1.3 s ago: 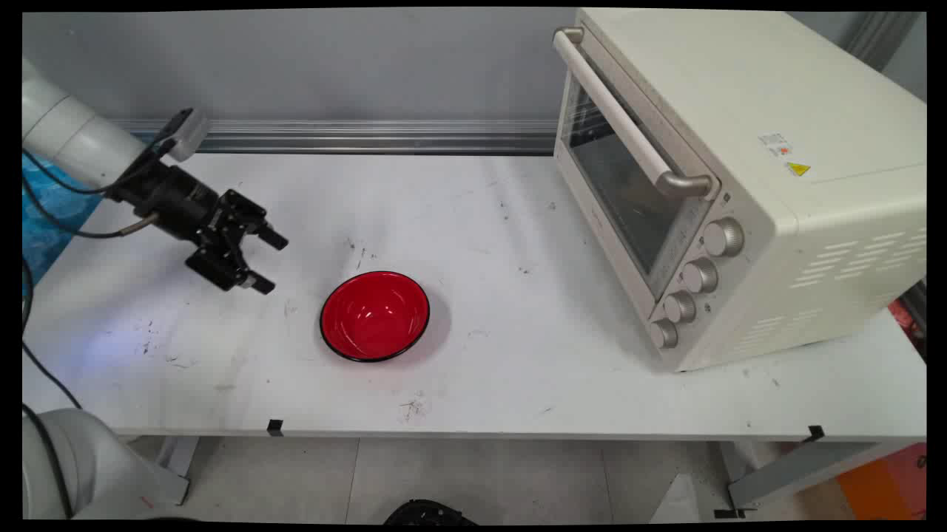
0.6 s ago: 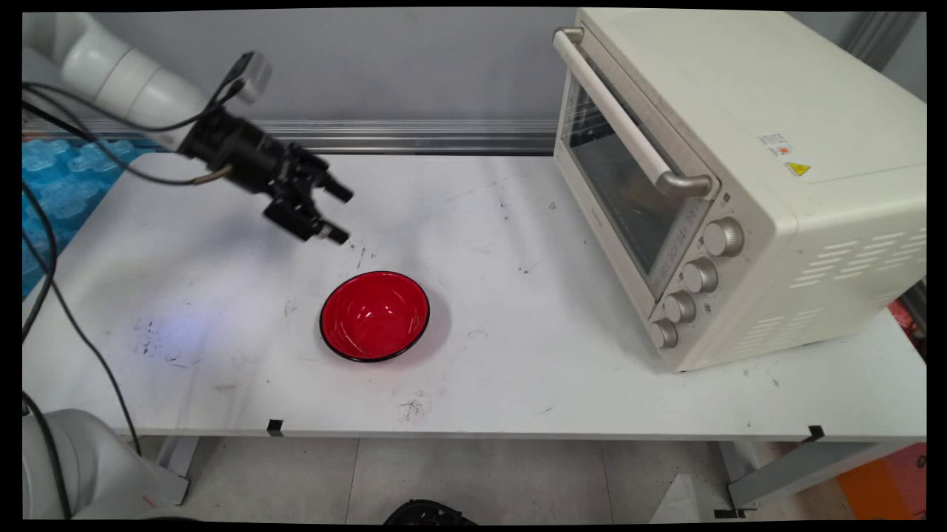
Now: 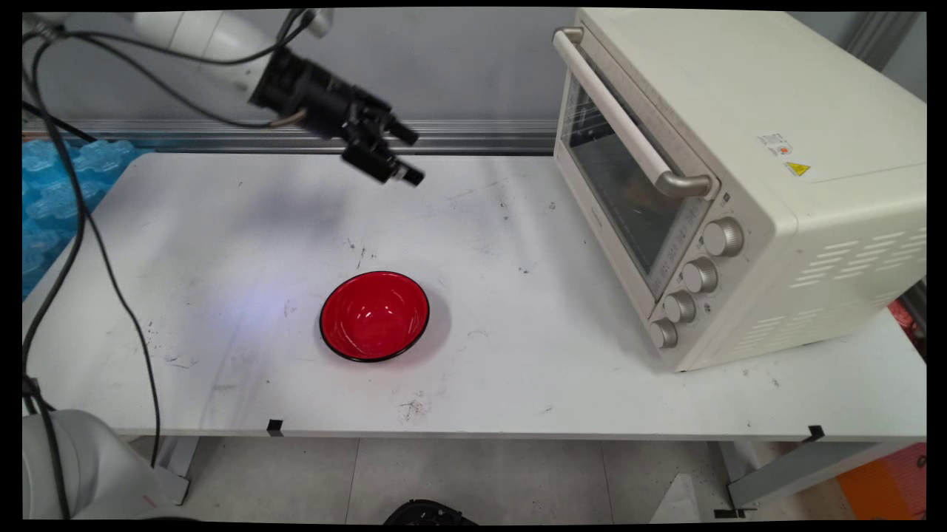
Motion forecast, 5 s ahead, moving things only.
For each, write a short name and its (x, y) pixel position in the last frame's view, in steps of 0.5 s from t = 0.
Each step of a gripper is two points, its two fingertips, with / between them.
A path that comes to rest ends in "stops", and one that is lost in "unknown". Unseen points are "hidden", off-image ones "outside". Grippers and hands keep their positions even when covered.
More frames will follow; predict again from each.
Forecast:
oven door with glass window and handle: (624, 166) (624, 166) (624, 166) (624, 166) (624, 166) (624, 166) (624, 166) (620, 166) (611, 169) (601, 171) (592, 174)
robot gripper: (420, 180)/(414, 140) (478, 132)/(468, 100) (536, 83)/(522, 59) (573, 75)/(557, 56) (611, 68)/(592, 54) (622, 71)/(604, 58) (619, 77)/(603, 65) (608, 83)/(595, 73) (591, 91)/(579, 81) (573, 99)/(563, 89) (557, 109)/(548, 99)

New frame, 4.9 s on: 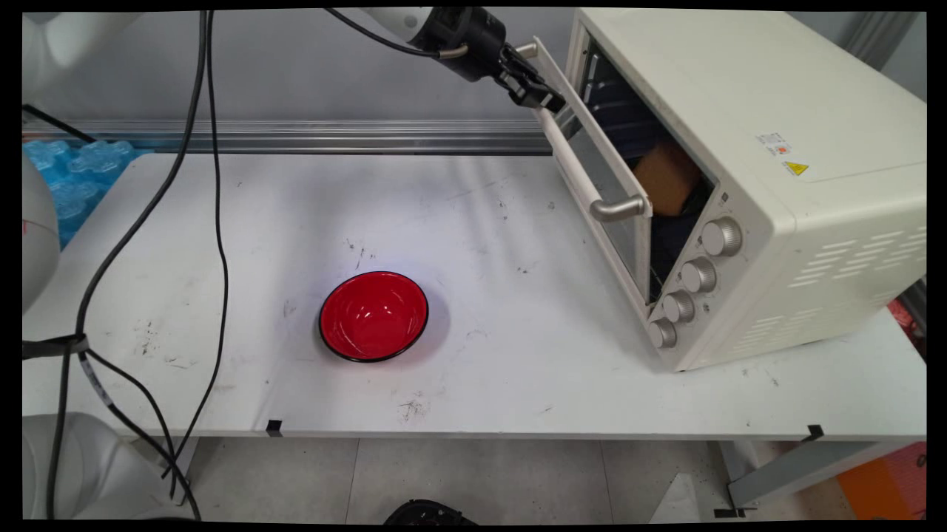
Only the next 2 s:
oven door with glass window and handle: (595, 173) (584, 178) (573, 183) (562, 191) (550, 200)
robot gripper: (561, 105)/(552, 95) (545, 122)/(537, 112) (530, 139)/(522, 129) (517, 154)/(511, 144) (500, 175)/(496, 164)

